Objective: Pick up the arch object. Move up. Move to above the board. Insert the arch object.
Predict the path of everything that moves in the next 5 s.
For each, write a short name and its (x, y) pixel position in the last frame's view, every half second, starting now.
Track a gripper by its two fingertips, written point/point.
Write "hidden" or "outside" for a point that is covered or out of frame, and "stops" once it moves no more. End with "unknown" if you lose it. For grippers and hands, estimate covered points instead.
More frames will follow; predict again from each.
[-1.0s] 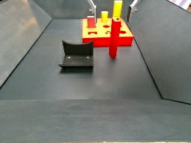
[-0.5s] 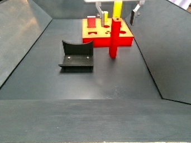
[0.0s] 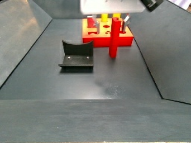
red arch-shaped peg: (115, 38) (111, 38) (112, 37) (112, 34) (113, 23) (117, 12) (117, 5) (113, 0) hidden hidden hidden
gripper: (99, 33)/(121, 32) (106, 32)/(116, 31) (107, 32)/(116, 31) (107, 28)/(116, 27) (108, 15)/(118, 15) outside outside outside outside outside outside

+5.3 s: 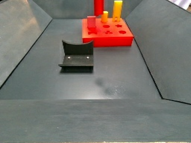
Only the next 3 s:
red arch-shaped peg: (99, 5) (97, 7) (95, 10) (93, 14) (92, 17) (92, 20) (92, 21)
gripper: outside outside outside (90, 2)/(91, 4) (90, 6)/(91, 9) (91, 11)/(92, 13) (91, 17)/(92, 20)

